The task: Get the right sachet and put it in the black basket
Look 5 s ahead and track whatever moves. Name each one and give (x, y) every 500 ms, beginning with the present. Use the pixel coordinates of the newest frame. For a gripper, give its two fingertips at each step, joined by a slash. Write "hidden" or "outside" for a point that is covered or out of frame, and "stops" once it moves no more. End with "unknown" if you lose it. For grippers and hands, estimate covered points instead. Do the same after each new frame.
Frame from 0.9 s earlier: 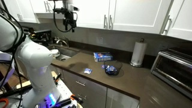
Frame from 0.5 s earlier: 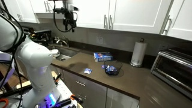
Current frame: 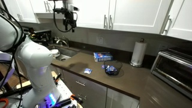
gripper: (73, 32)/(67, 31) (76, 34)/(70, 33) (85, 39)/(79, 38) (89, 46)/(83, 44) (94, 52)/(88, 50) (96, 59)/(91, 56) (96, 64)/(90, 61) (93, 68)/(87, 64) (92, 71)/(87, 67) (91, 71)/(89, 69) (91, 71)/(88, 69)

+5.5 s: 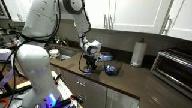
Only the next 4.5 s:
small blue and white sachet: (87, 71) (86, 72) (85, 72) (85, 70) (85, 68) (88, 64) (93, 60) (99, 59) (104, 63) (108, 67)
gripper: (91, 72)/(88, 68) (89, 73)/(85, 69) (88, 73)/(86, 71) (86, 72)/(86, 71) (86, 70)/(86, 69) (90, 64)/(89, 64) (95, 60)/(94, 60) (100, 58)/(100, 58) (106, 57)/(106, 56) (109, 58)/(106, 56)

